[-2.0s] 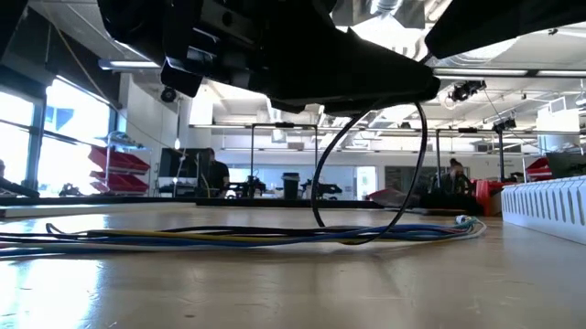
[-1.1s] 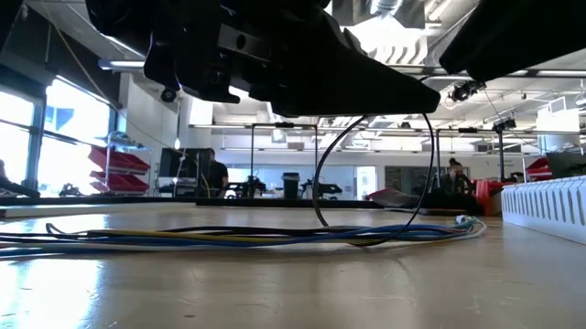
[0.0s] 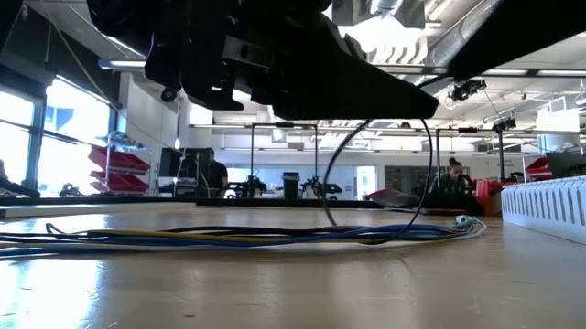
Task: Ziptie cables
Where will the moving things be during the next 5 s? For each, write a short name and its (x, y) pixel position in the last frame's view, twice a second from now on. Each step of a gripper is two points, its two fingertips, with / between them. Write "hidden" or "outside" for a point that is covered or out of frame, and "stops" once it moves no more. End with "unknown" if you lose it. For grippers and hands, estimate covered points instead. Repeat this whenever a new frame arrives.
black zip tie: (383, 162) (389, 169) (389, 164) (389, 165) (389, 166) (443, 128) (471, 150) (466, 179) (464, 177) (463, 174) (466, 178)
bundle of multicolored wires: (252, 237) (249, 235) (247, 234) (247, 235) (247, 235) (253, 214) (234, 224) (219, 239) stops
robot's left gripper: (435, 108)/(435, 108) (411, 154)/(410, 154) (401, 170)/(401, 170) (402, 168)/(401, 169) (401, 169)/(401, 169) (400, 175)/(399, 175) (382, 203)/(382, 204) (374, 208)/(371, 213) (353, 157)/(347, 161) (355, 202)/(352, 214) (364, 197)/(360, 205)
robot's right gripper: (464, 74)/(464, 74) outside outside (440, 153)/(437, 143) (419, 139)/(419, 139) outside outside outside outside (408, 191)/(408, 180) (402, 195)/(402, 195)

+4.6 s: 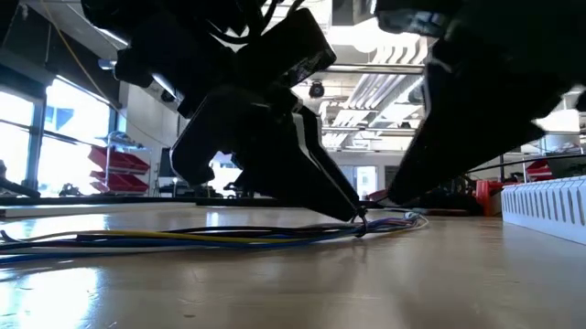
black zip tie: (462, 174) (467, 180) (472, 186) (472, 186) (472, 193) (477, 180) (480, 169) (470, 174) (464, 176) (462, 176) (425, 140)
bundle of multicolored wires: (215, 239) (215, 239) (215, 239) (215, 239) (215, 239) (217, 239) (214, 240) (207, 244) (208, 244) (209, 244) (211, 219)
robot's left gripper: (356, 201)/(354, 212) (368, 192)/(364, 201) (392, 213)/(387, 227) (389, 220)/(389, 221) (389, 221)/(389, 221) (389, 220)/(389, 221) (376, 235)/(376, 236) (373, 188)/(373, 193) (350, 143)/(355, 136) (349, 211)/(369, 210) (366, 248)/(384, 254)
robot's right gripper: (394, 199)/(396, 189) (411, 196)/(411, 196) (418, 190)/(418, 190) (423, 179)/(423, 178) (420, 213)/(413, 197) (428, 212)/(428, 211) (515, 158)/(514, 157) (522, 132)/(511, 132) outside/(564, 100) outside/(562, 94) outside/(579, 91)

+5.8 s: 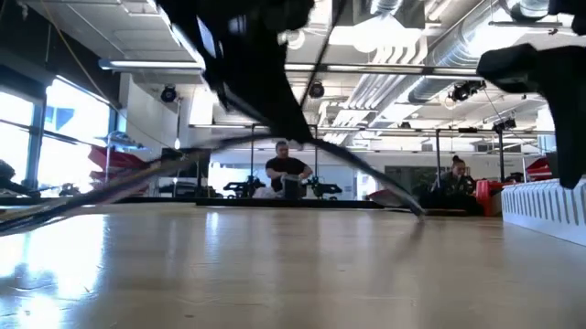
black zip tie: (326, 44) hidden hidden hidden hidden hidden hidden (352, 73) hidden hidden hidden
bundle of multicolored wires: (215, 151) (202, 97) (188, 44) (183, 23) (188, 23) (174, 23) (174, 23) (279, 160) (307, 151) (316, 154) (280, 86)
white slotted cable duct: (551, 207) (469, 202) (386, 197) (353, 205) stops
robot's left gripper: (308, 137)/(309, 137) (278, 12)/(278, 11) outside outside outside outside outside (203, 62)/(170, 34) (287, 27)/(264, 4) (416, 109)/(408, 90) (343, 194)/(341, 194)
robot's right gripper: outside/(575, 191) (426, 195)/(425, 195) (291, 173)/(291, 173) (287, 156)/(285, 154) outside (346, 60)/(345, 58) (359, 77)/(359, 76) (403, 3)/(403, 3) outside outside outside

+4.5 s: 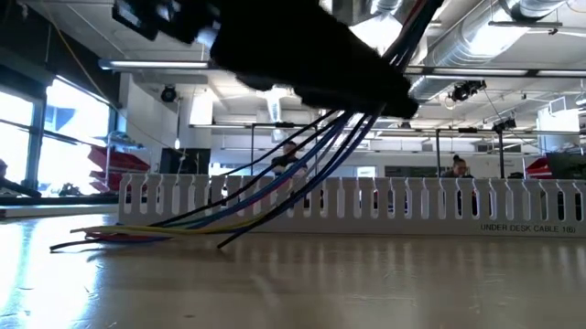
black zip tie: hidden hidden (297, 48) (300, 222) (338, 231) (385, 232) (307, 91) (322, 91) (354, 127) (398, 121) (417, 101)
bundle of multicolored wires: (316, 154) (280, 86) (255, 48) (266, 119) (274, 149) (284, 164) (298, 196) (311, 200) (332, 201) (371, 202) (394, 203)
white slotted cable duct: (353, 205) (353, 205) (353, 205) (353, 205) (353, 205) (349, 206) (357, 207) (364, 207) (376, 207) (395, 207) (405, 207)
robot's left gripper: (416, 109)/(408, 90) (343, 194)/(341, 194) (176, 113)/(176, 113) (165, 166)/(165, 166) (147, 188)/(147, 188) (121, 197)/(106, 208) (139, 126)/(126, 140) (252, 116)/(244, 121) (232, 211)/(224, 220) (211, 215)/(211, 216) (194, 187)/(194, 188)
robot's right gripper: outside outside outside (427, 83)/(427, 83) (439, 113)/(439, 113) (449, 130)/(449, 130) (455, 143)/(455, 143) (453, 131)/(453, 131) (487, 119)/(487, 119) (548, 135)/(548, 135) (556, 139)/(556, 139)

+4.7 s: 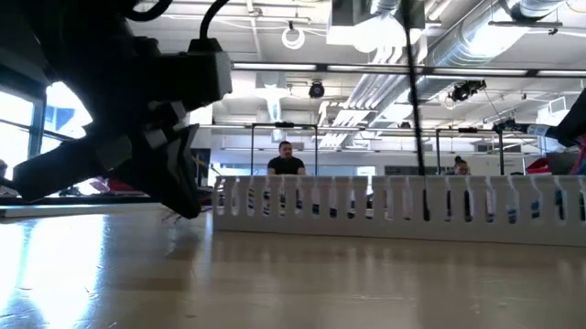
black zip tie: (415, 101) (418, 101) (421, 101) (424, 101) (375, 60) (326, 19) hidden hidden hidden hidden hidden
bundle of multicolored wires: (389, 203) (397, 202) (404, 202) (412, 201) (364, 151) (316, 101) (333, 89) (367, 86) (400, 82) (408, 82) (415, 82)
white slotted cable duct: (403, 207) (407, 207) (410, 207) (414, 207) (414, 207) (415, 207) (407, 208) (398, 208) (388, 208) (385, 206) (382, 203)
robot's left gripper: (197, 212)/(197, 212) (244, 160)/(240, 163) (260, 201)/(253, 208) (276, 133)/(267, 138) (264, 218)/(252, 228) (238, 229)/(238, 229) (215, 245)/(215, 245) (239, 147)/(229, 145) (201, 163)/(184, 164) (224, 200)/(210, 206) (246, 187)/(241, 188)
robot's right gripper: (561, 140)/(561, 140) (552, 138)/(552, 138) (545, 132)/(545, 132) (531, 112)/(531, 112) (520, 107)/(520, 107) outside outside outside outside stops

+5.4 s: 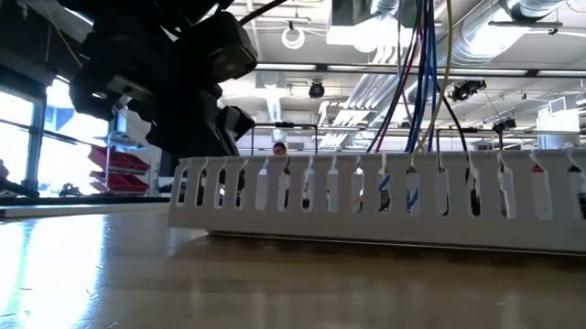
black zip tie: hidden hidden hidden hidden hidden hidden (311, 68) (346, 81) (385, 91) (551, 96) (537, 98)
bundle of multicolored wires: (421, 82) (398, 82) (377, 82) (342, 76) (299, 66) (207, 62) (288, 139) (371, 181) (394, 218) (403, 233) (396, 233)
white slotted cable duct: (380, 201) (380, 209) stops
robot's left gripper: (243, 186)/(243, 186) (248, 144)/(235, 141) outside outside (424, 38)/(426, 29) (245, 50)/(245, 50) (195, 207)/(195, 207) (175, 206)/(171, 209) (236, 126)/(226, 128) (263, 94)/(254, 93) (262, 100)/(252, 98)

